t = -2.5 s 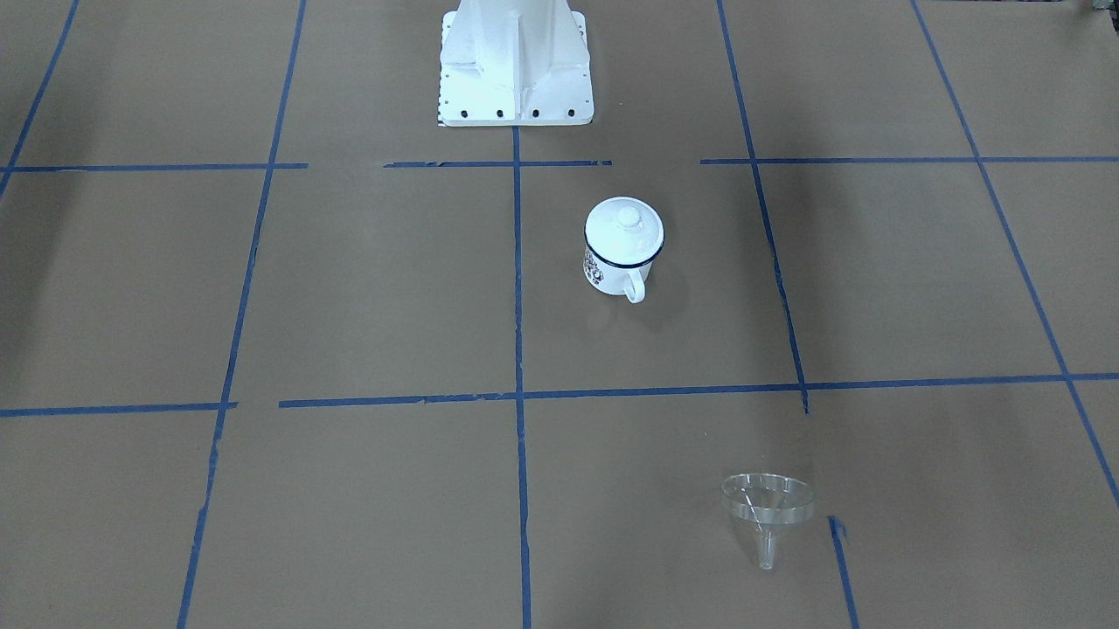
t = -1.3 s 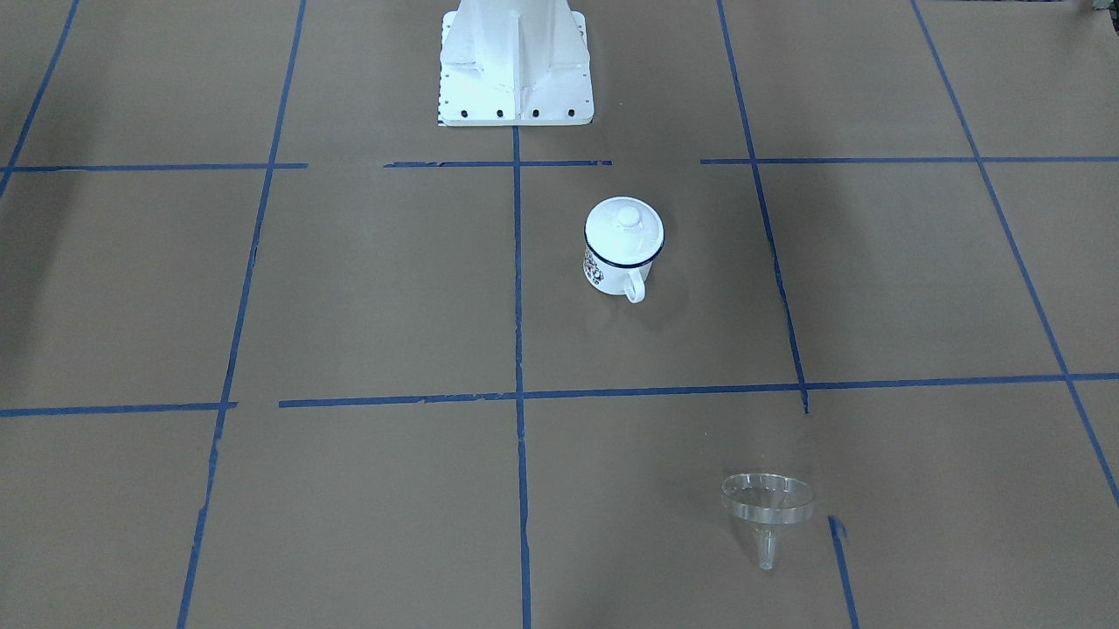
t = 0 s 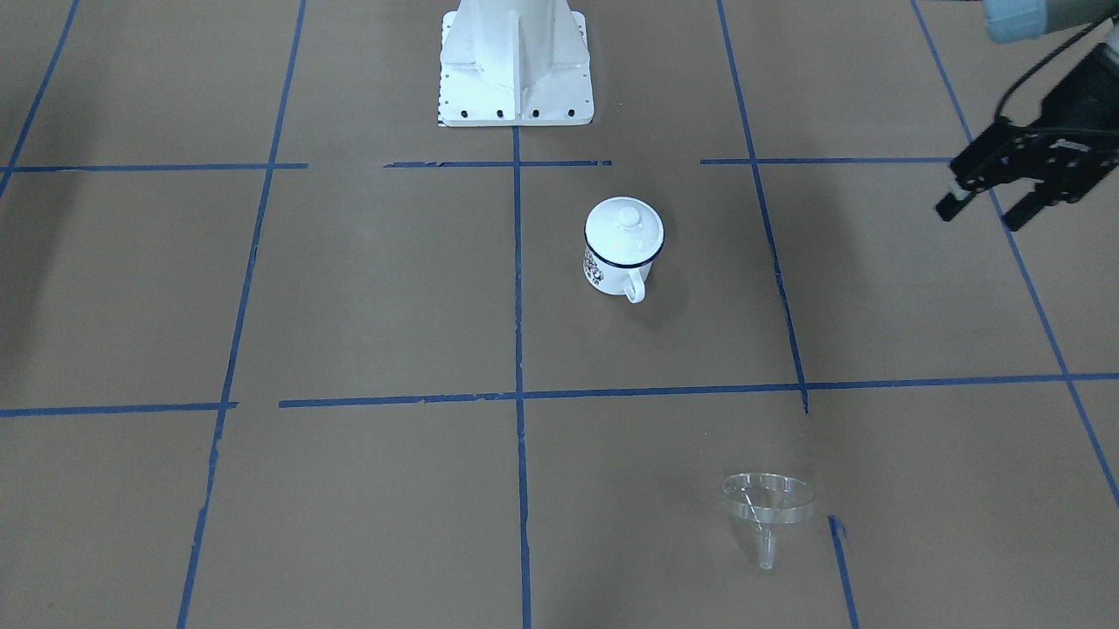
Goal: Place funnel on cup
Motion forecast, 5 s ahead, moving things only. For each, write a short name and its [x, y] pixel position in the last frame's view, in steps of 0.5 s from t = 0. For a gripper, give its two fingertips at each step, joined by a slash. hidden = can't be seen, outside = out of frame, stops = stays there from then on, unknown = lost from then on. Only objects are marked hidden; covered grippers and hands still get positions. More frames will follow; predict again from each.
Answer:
white round lid: [624, 229] [624, 229] [624, 229] [624, 229] [624, 229] [624, 229] [624, 229] [639, 214] [665, 188] [694, 198] [725, 229]
robot's left gripper: [1004, 229]/[942, 219] [784, 226]/[721, 232] [695, 232]/[634, 246] [670, 224]/[610, 238] [658, 217]/[599, 230] [651, 219]/[600, 230] [641, 219]/[615, 225] [639, 212]/[616, 217] [679, 171]/[654, 175] [765, 162]/[740, 163] [786, 222]/[764, 222]

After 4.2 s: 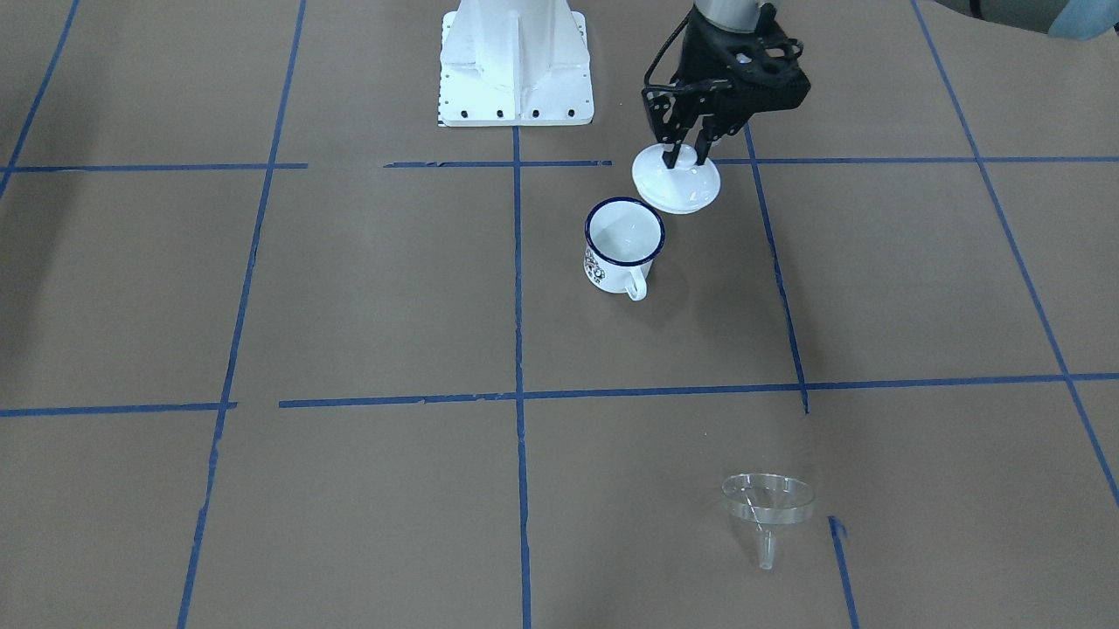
white round lid: [675, 178] [706, 210] [736, 241] [749, 257] [744, 258] stops
robot's left gripper: [713, 159]/[688, 161] [783, 177]/[758, 178] [781, 238]/[759, 239] [759, 252]/[738, 252] [756, 252]/[734, 252] [771, 247]/[719, 247] [786, 270]/[733, 282] [798, 331]/[782, 359] [786, 415]/[790, 455] [783, 470]/[789, 515] [768, 489]/[770, 534]

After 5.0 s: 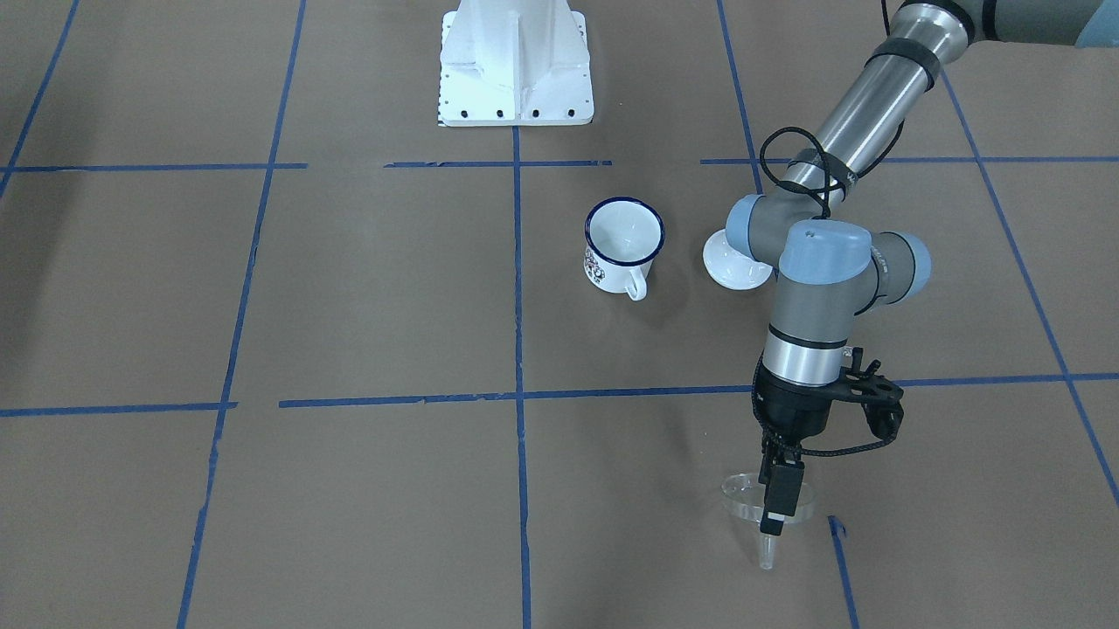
clear plastic funnel: [768, 510] [768, 510] [768, 510] [768, 510] [753, 461] [731, 385] [704, 303] [670, 212] [652, 195] [639, 203] [627, 211]
robot's left gripper: [768, 489]/[770, 534] [766, 509]/[766, 530] [765, 513]/[766, 525] [765, 513]/[765, 523] [758, 507]/[758, 510] [724, 439]/[723, 441] [694, 298]/[693, 300] [627, 213]/[625, 215] [607, 209]/[604, 210] [594, 214]/[591, 216] [590, 224]/[588, 225]

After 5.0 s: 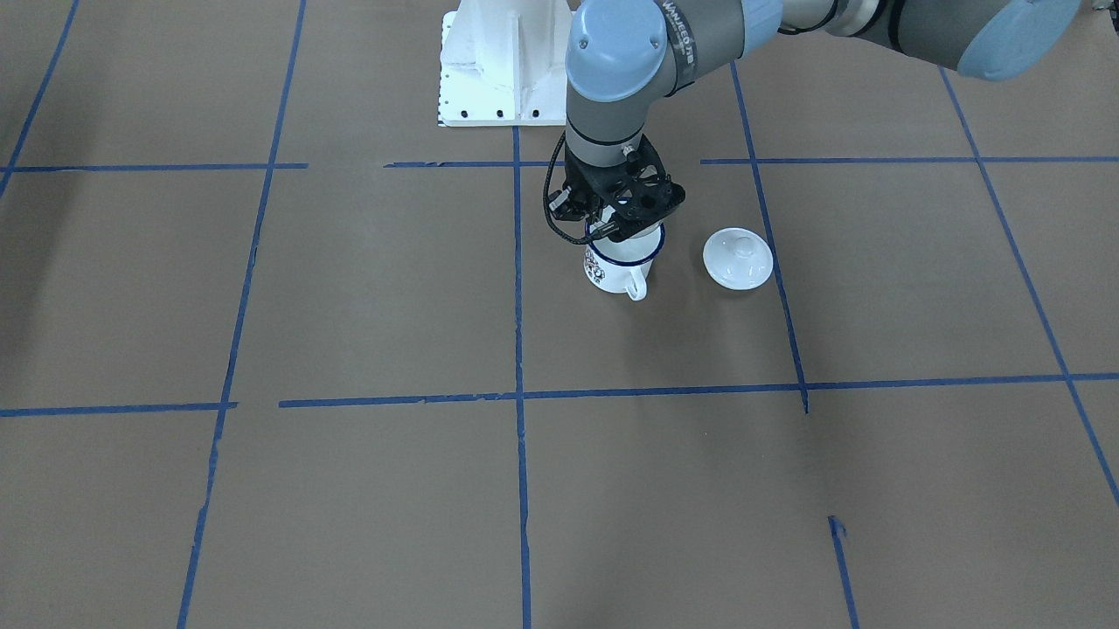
robot's left gripper: [590, 224]/[588, 226] [590, 231]/[588, 232] [593, 235]/[591, 236] [595, 238]/[593, 239] [607, 231]/[579, 245] [665, 212]/[605, 235] [834, 250]/[770, 259] [1055, 254]/[986, 252] outside outside outside

